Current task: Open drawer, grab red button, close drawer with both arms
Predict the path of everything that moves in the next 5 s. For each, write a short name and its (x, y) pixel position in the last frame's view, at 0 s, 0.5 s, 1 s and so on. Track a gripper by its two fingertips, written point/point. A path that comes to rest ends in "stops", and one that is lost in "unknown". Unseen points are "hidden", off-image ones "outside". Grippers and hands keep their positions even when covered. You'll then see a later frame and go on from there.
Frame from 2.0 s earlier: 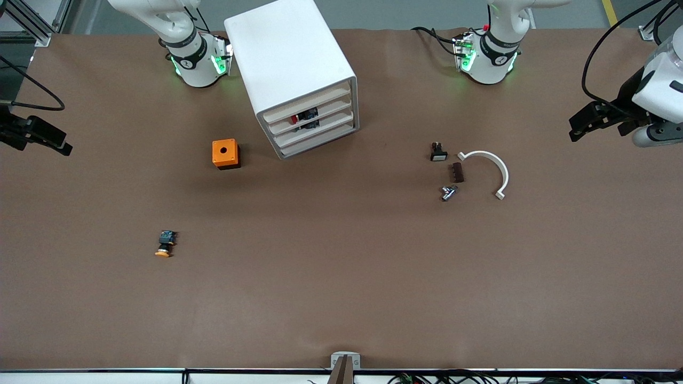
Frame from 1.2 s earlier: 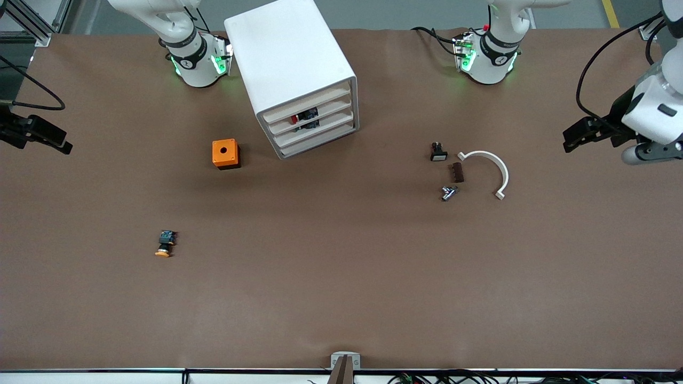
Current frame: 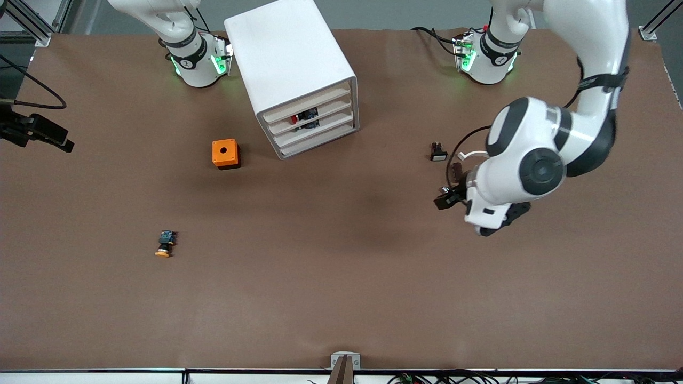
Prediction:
white drawer: (299, 83) (299, 83) (299, 83) (299, 83) (299, 83) (300, 85) (304, 96) (308, 106) (316, 123) (318, 129) (318, 129)
red push button: (304, 115) (304, 115) (304, 115) (304, 115) (304, 115) (305, 117) (309, 127) (314, 137) (322, 154) (323, 160) (323, 161)
robot's left gripper: (441, 200)/(470, 182) (393, 194)/(411, 168) (370, 186)/(380, 156) (348, 168)/(349, 142) (335, 143)/(330, 124) (333, 124)/(329, 111) (327, 115)/(326, 109) (331, 126)/(330, 122) (347, 154)/(346, 151) (347, 173)/(346, 160) (379, 202)/(375, 178)
robot's right gripper: (28, 143)/(71, 148) (30, 142)/(72, 148) (30, 142)/(72, 148) (44, 139)/(82, 150) (95, 135)/(125, 152) (137, 127)/(161, 149) (161, 126)/(184, 151) (183, 125)/(204, 151) (227, 124)/(247, 150) (271, 127)/(289, 152) (299, 135)/(314, 160)

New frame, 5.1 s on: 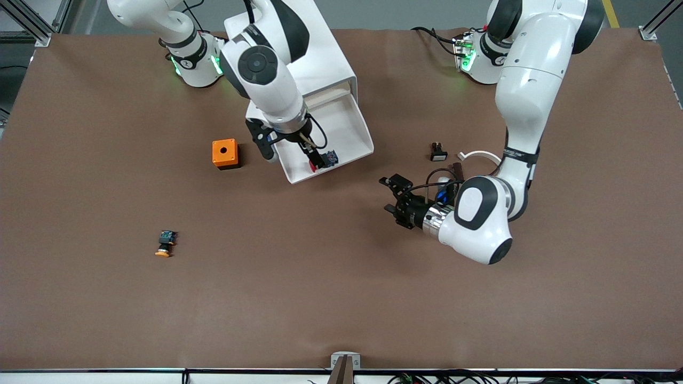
white drawer: (318, 129) (318, 129) (318, 129) (318, 129) (318, 129) (318, 129) (318, 129) (314, 120) (305, 99) (300, 85) (299, 83)
red push button: (323, 161) (323, 161) (323, 161) (311, 166) (299, 172) (255, 194) (203, 223) (183, 241) (190, 245) stops
robot's left gripper: (385, 206)/(381, 181) (417, 220)/(417, 190) (422, 227)/(431, 196) (424, 234)/(441, 206) (415, 235)/(434, 211) (369, 225)/(395, 209) (336, 196)/(364, 187) (315, 170)/(343, 163) (301, 143)/(329, 137) (296, 131)/(323, 124) (335, 184)/(363, 172)
robot's right gripper: (302, 136)/(317, 161) (315, 141)/(329, 165) (320, 146)/(332, 168) (324, 153)/(330, 163) (309, 156)/(318, 165) (254, 185)/(266, 191) (193, 215)/(206, 219) (174, 236)/(186, 238) (186, 240)/(197, 240) (178, 240)/(198, 242) (163, 242)/(191, 245)

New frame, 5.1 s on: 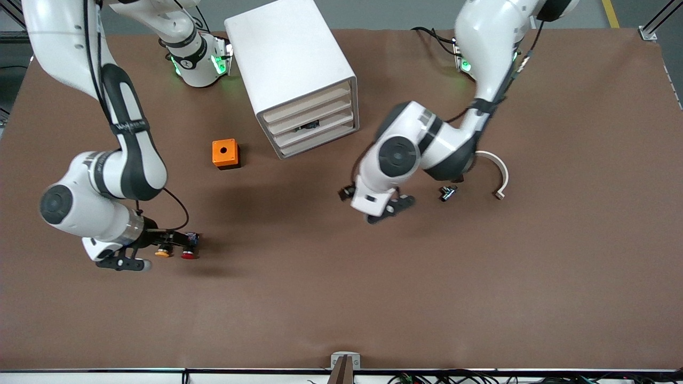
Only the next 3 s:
robot's left gripper: (350, 196)/(378, 183) (456, 217)/(487, 198) (553, 196)/(590, 181) (604, 157)/(648, 145) (601, 131)/(646, 120) (588, 132)/(632, 121) (584, 129)/(628, 120)
robot's right gripper: (157, 242)/(185, 244) (108, 214)/(142, 216) (75, 183)/(113, 187) (57, 168)/(97, 173) (53, 166)/(93, 172) (49, 166)/(89, 173) (47, 166)/(87, 173)

